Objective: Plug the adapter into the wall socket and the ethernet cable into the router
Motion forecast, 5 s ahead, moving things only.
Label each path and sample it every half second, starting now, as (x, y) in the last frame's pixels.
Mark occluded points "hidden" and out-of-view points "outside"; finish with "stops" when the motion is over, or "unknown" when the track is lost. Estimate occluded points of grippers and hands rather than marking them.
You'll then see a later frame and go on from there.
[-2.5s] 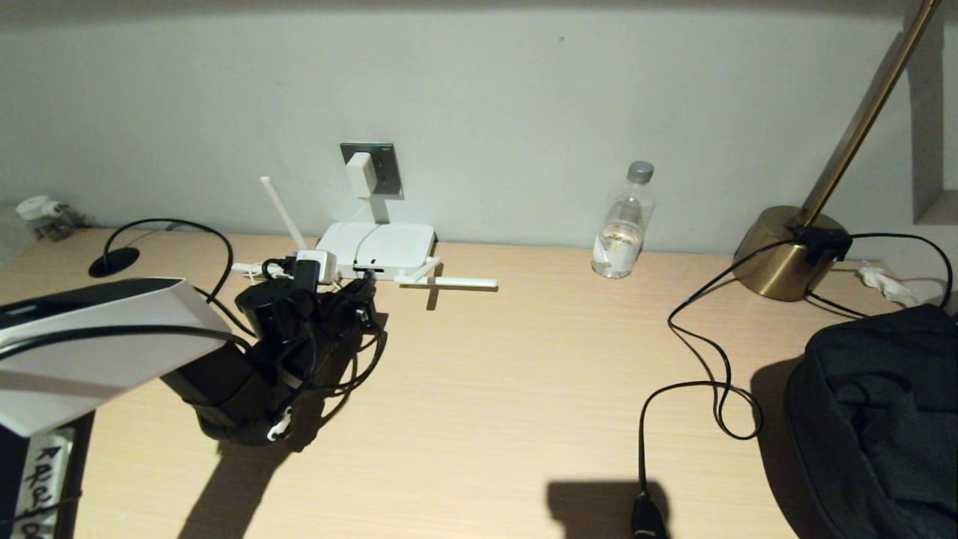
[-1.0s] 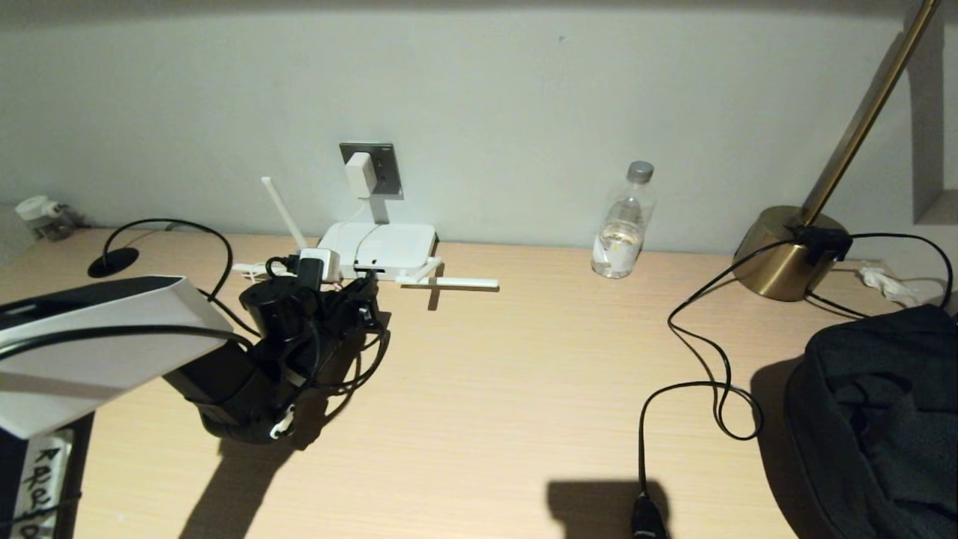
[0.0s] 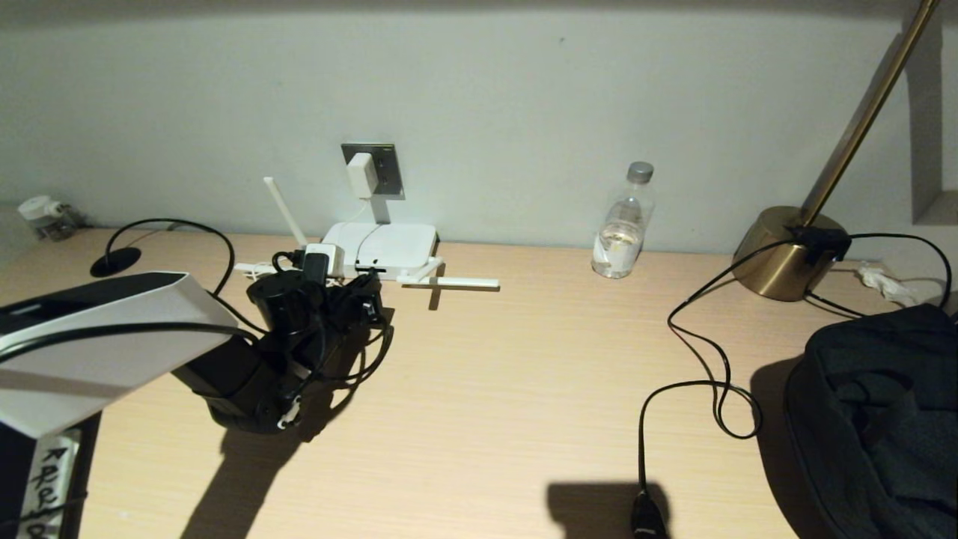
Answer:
robot's left gripper: (360, 279) (361, 279) (362, 277) (361, 276) (364, 277) (353, 235) (224, 204) (111, 291) (37, 446) outside outside

